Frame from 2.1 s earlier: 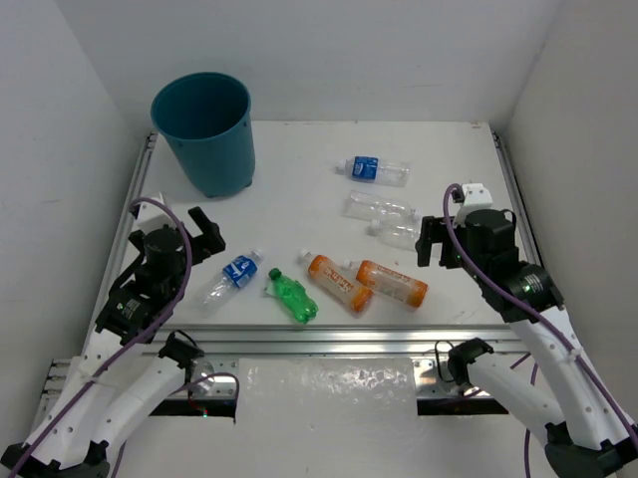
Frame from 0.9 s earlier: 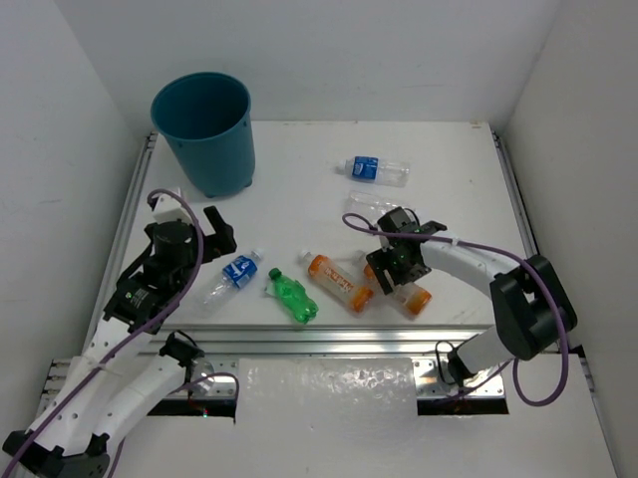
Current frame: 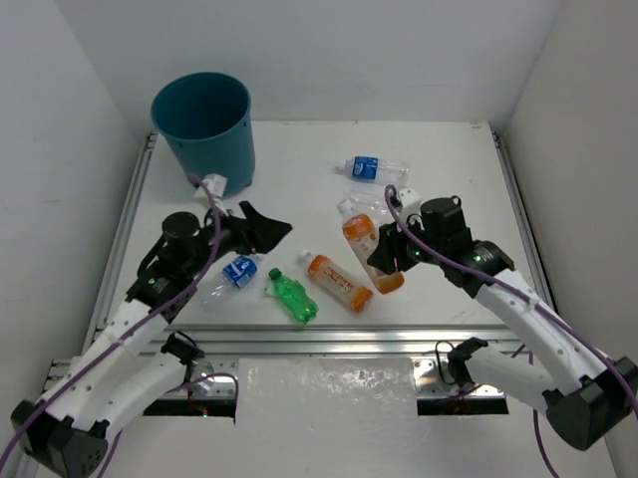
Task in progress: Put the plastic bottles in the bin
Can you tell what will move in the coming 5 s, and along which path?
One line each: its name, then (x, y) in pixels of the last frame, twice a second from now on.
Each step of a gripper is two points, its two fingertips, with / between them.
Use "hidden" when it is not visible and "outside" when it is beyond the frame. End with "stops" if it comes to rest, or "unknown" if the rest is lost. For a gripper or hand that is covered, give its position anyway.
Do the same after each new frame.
orange-label bottle: (371, 248) (344, 241) (300, 183) (196, 90) (217, 122) (216, 132) (201, 142) (213, 140) stops
orange-label bottle: (337, 281) (337, 281) (337, 281) (337, 281) (337, 281) (339, 281) (349, 277) (365, 245) (361, 240) (314, 195) (200, 86)
robot's left gripper: (269, 226)/(292, 226) (344, 232)/(360, 244) (298, 168)/(313, 166) (148, 58)/(163, 44) (145, 58)/(181, 35) (171, 148)/(204, 129) (225, 213)/(255, 203) (323, 242)/(340, 252) (351, 239)/(361, 259) (317, 174)/(328, 174) (169, 65)/(187, 50)
robot's right gripper: (370, 259)/(381, 253) (347, 264)/(352, 256) (366, 260)/(389, 243) (382, 283)/(408, 268) (364, 287)/(389, 275) (337, 282)/(359, 269) (352, 291)/(359, 286) (377, 251)/(385, 246) (364, 268)/(369, 261) (375, 262)/(400, 243) (386, 276)/(413, 258)

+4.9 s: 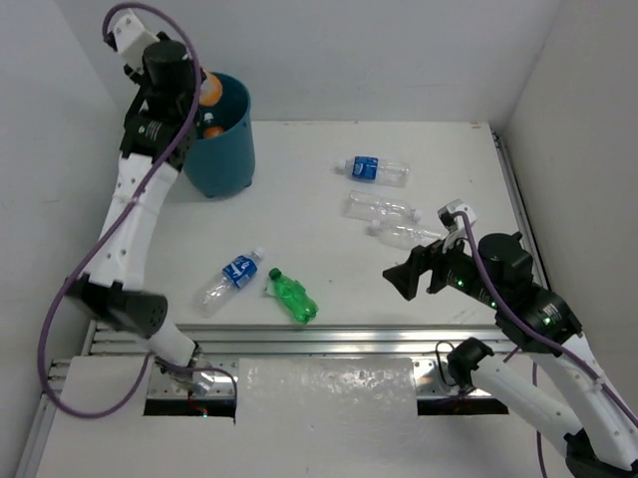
green bottle: (293, 296) (293, 296) (293, 296) (295, 297) (336, 268) (347, 252) (349, 255) (344, 230) (234, 112) (200, 126) hidden
robot's left gripper: (172, 72)/(183, 62) (171, 92)/(205, 73) (139, 184)/(175, 160) (162, 214)/(198, 195) (250, 224)/(271, 220) (337, 232)/(346, 247) (354, 243)/(357, 252) (344, 219)/(354, 225) (215, 99)/(234, 86) (169, 82)/(200, 62) (181, 118)/(220, 102)
robot's right gripper: (385, 271)/(413, 255) (376, 281)/(402, 263) (298, 298)/(323, 278) (293, 308)/(307, 296) (333, 278)/(346, 270) (345, 274)/(352, 260) (345, 279)/(351, 264) (349, 276)/(366, 249) (372, 282)/(397, 258) (385, 295)/(409, 270) (384, 299)/(408, 274)

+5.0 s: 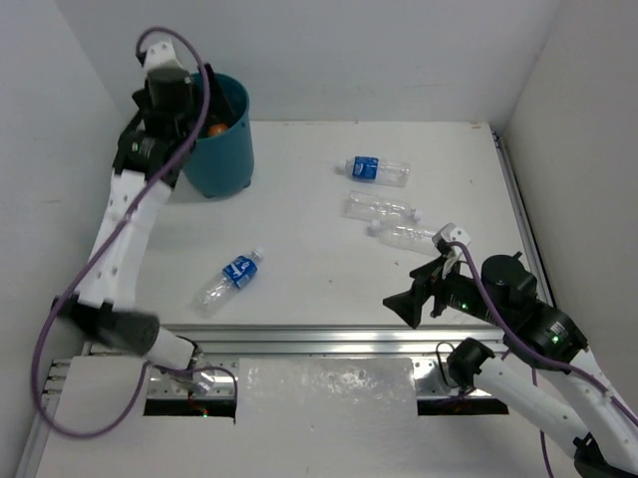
blue-label bottle: (229, 281) (229, 281) (233, 289) (259, 248) hidden hidden (215, 126) (204, 133) stops
clear bottle: (409, 236) (409, 236) (409, 236) (409, 236) (409, 236) (409, 236) hidden (409, 237) (411, 246) (381, 258) (343, 229)
robot's left gripper: (182, 118)/(221, 102) (223, 245)/(258, 245) (237, 276)/(260, 278) (273, 183)/(288, 184) (181, 56)/(197, 48) (180, 62)/(208, 51) (184, 97)/(221, 80) (195, 201)/(230, 190) (198, 223)/(234, 214) (200, 221)/(235, 213) (288, 247)/(307, 254)
robot's right gripper: (384, 299)/(408, 274) (385, 305)/(406, 278) (383, 312)/(401, 284) (383, 311)/(402, 282) (383, 305)/(405, 279) (379, 300)/(402, 276) (365, 275)/(395, 260) (383, 243)/(407, 223) (388, 250)/(406, 230) (356, 262)/(370, 249) (323, 211)/(335, 202)

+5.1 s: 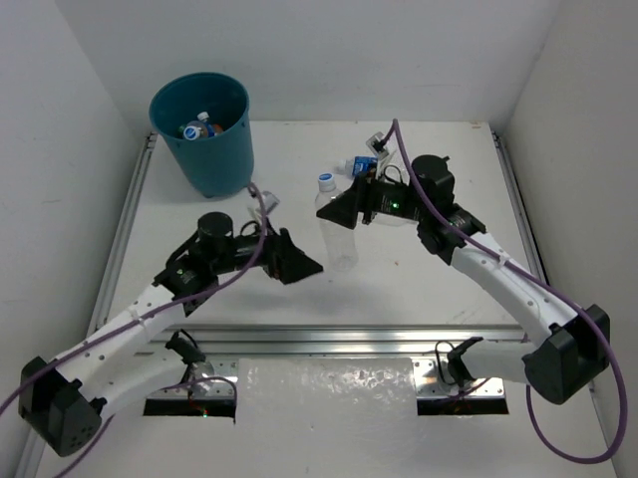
clear bottle: (336, 223) (327, 219) (273, 144) hidden (196, 128) stops
clear bottle: (381, 211) (381, 211) (381, 211) (381, 211) (381, 211) (381, 212) (380, 216) (360, 214) (346, 221) (342, 228) (216, 116)
robot's left gripper: (306, 253)/(322, 265) (345, 240)/(355, 255) (293, 162)/(306, 161) (167, 73)/(180, 63) (156, 81)/(190, 61) (163, 166)/(198, 148) (184, 209)/(219, 196) (231, 210)/(259, 207) (311, 210)/(325, 222) (345, 213)/(349, 216) (211, 91)/(225, 81)
robot's right gripper: (320, 211)/(330, 202) (325, 224)/(325, 213) (356, 208)/(373, 196) (398, 236)/(427, 220) (384, 243)/(411, 229) (369, 226)/(395, 209) (373, 223)/(391, 201) (359, 227)/(371, 218) (337, 233)/(339, 227) (335, 247)/(336, 238) (367, 242)/(391, 223)

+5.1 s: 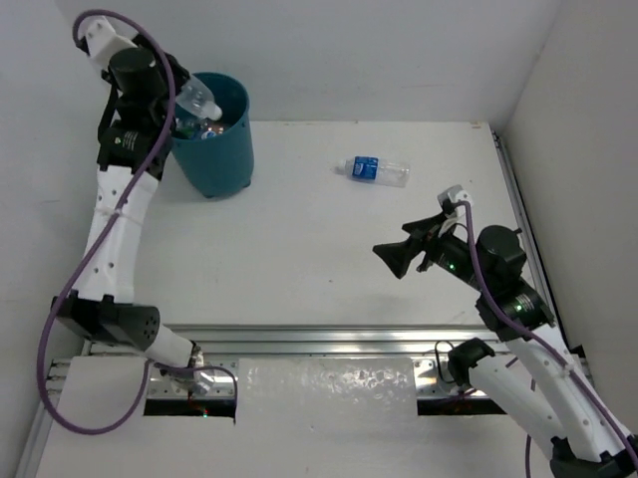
clear bottle: (192, 95) (199, 110) (198, 111) (197, 111) (197, 111) (197, 111) (197, 111) (197, 111) (197, 111) (197, 112) (194, 118)
blue-label bottle: (375, 170) (375, 170) (375, 170) (374, 170) (370, 171) (370, 188) (370, 207) (365, 231) (329, 163) (216, 92) (225, 107)
robot's left gripper: (162, 73)/(176, 60) (157, 78)/(190, 58) (142, 68)/(178, 43) (202, 198)/(236, 187) (204, 213)/(240, 205) (222, 212)/(255, 206) (328, 226)/(343, 236) (370, 230)/(380, 243) (318, 148)/(332, 147) (179, 50)/(194, 41) (197, 90)/(228, 74)
robot's right gripper: (375, 245)/(400, 227) (378, 265)/(404, 246) (367, 251)/(395, 238) (364, 161)/(389, 142) (371, 181)/(388, 164) (376, 215)/(383, 212) (364, 237)/(366, 229) (364, 268)/(363, 256) (368, 258)/(383, 238) (381, 274)/(403, 257) (379, 277)/(401, 261)

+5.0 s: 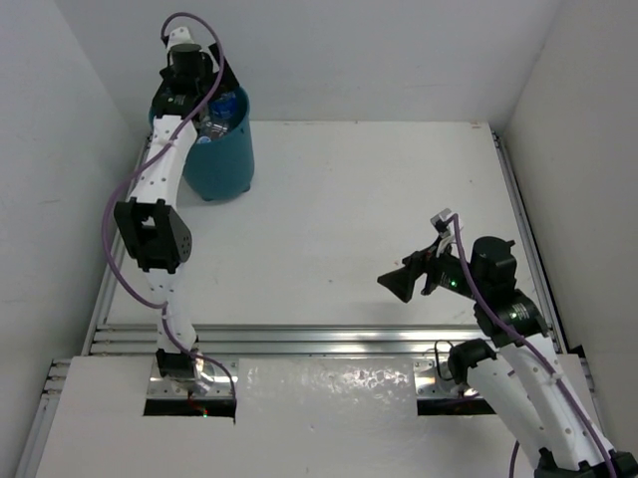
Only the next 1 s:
robot's left gripper: (197, 91)/(228, 75) (155, 88)/(190, 65) (161, 221)/(195, 202)
robot's right gripper: (379, 277)/(401, 261) (387, 269)/(413, 256) (432, 254)/(470, 253)

